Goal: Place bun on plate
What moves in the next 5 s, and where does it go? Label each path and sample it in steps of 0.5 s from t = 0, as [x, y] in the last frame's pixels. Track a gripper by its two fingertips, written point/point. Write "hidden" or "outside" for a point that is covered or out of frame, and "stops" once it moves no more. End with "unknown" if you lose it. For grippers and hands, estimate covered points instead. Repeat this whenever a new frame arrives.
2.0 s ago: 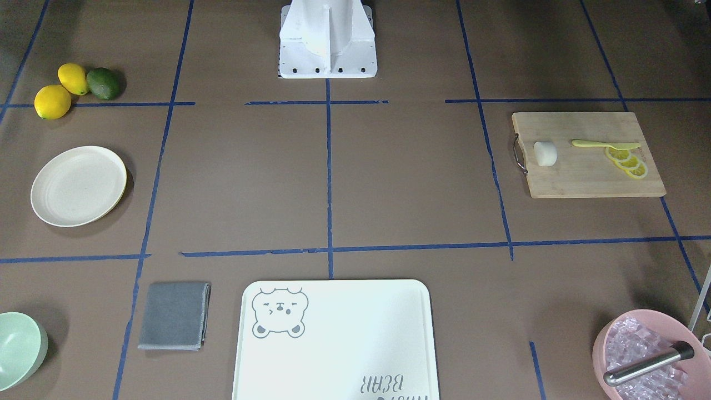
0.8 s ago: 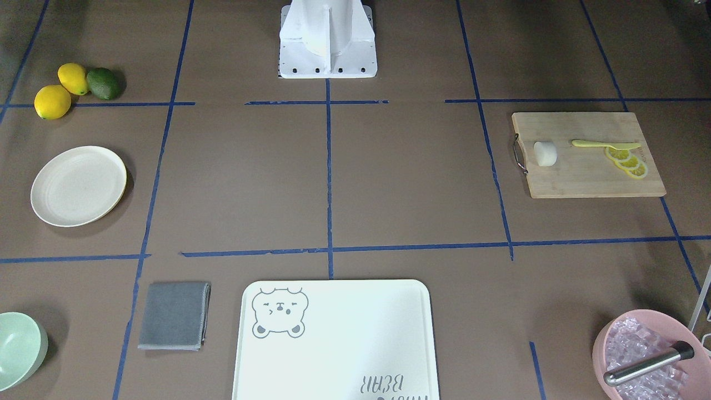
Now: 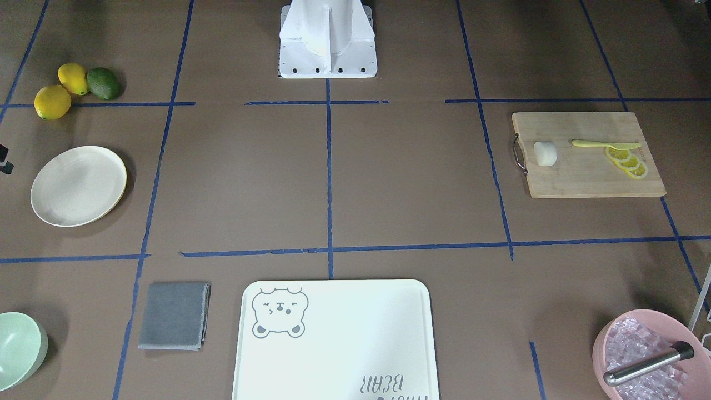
white round plate: [79, 186] [79, 186] [79, 186] [79, 186] [80, 183] [82, 180] [92, 175] [181, 181] [270, 186] [294, 186] [310, 185]
robot's right gripper: [9, 172]/outside [38, 178]/outside [50, 178]/[10, 182] [60, 180]/[21, 183] [56, 183]/[28, 184] [48, 184]/[42, 184] [38, 170]/[36, 170] [91, 172]/[89, 172] [225, 180]/[223, 180] [285, 174]/[283, 174] [293, 173]/[291, 173]

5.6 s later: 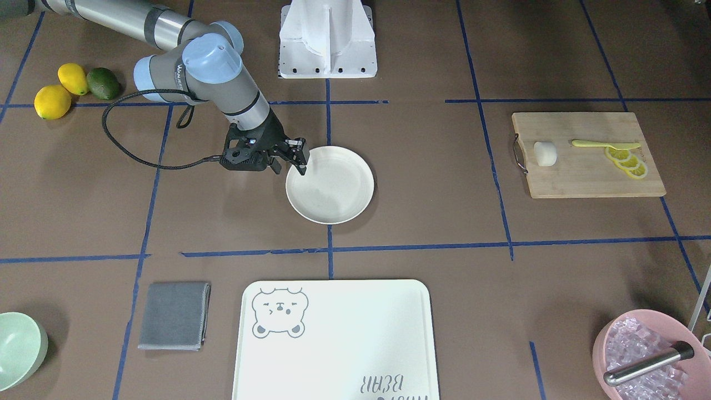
robot's left gripper: outside outside [695, 137]/[653, 136] [627, 139]/[591, 140] [572, 143]/[539, 146] [560, 151]/[527, 154] [563, 153]/[530, 156] [562, 152]/[531, 156] [554, 155]/[535, 157] [550, 155]/[539, 156] [544, 150]/[536, 150]
robot's right gripper: [303, 172]/[284, 171] [296, 168]/[259, 166] [230, 179]/[184, 178] [113, 185]/[60, 192] outside outside outside stops

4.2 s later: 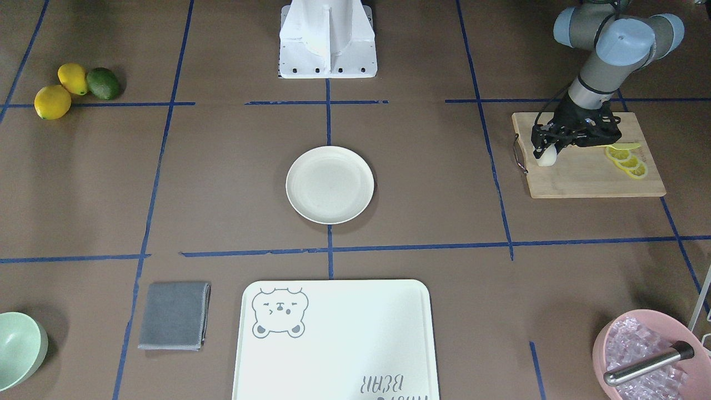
small white bun: [545, 153] [543, 151] [521, 151] [457, 157] [392, 164] [342, 170] [338, 173] [333, 177] stops
robot's left gripper: [552, 155]/[536, 157] [549, 153]/[539, 154] [535, 154]/[527, 155] [481, 170]/[471, 171] [388, 168]/[379, 170] [341, 171]/[332, 173] [335, 178]/[326, 180] [341, 177]/[320, 181] [352, 175]/[314, 182] [426, 171]/[383, 174] [573, 166]/[524, 163]

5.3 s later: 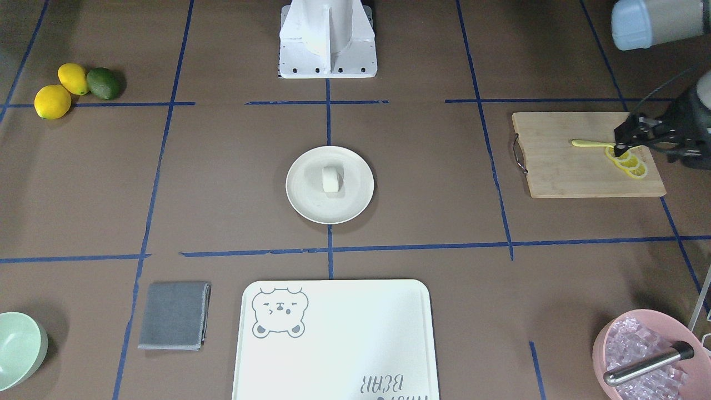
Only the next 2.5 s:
robot's left gripper: [669, 159]/[619, 154] outside outside outside outside outside

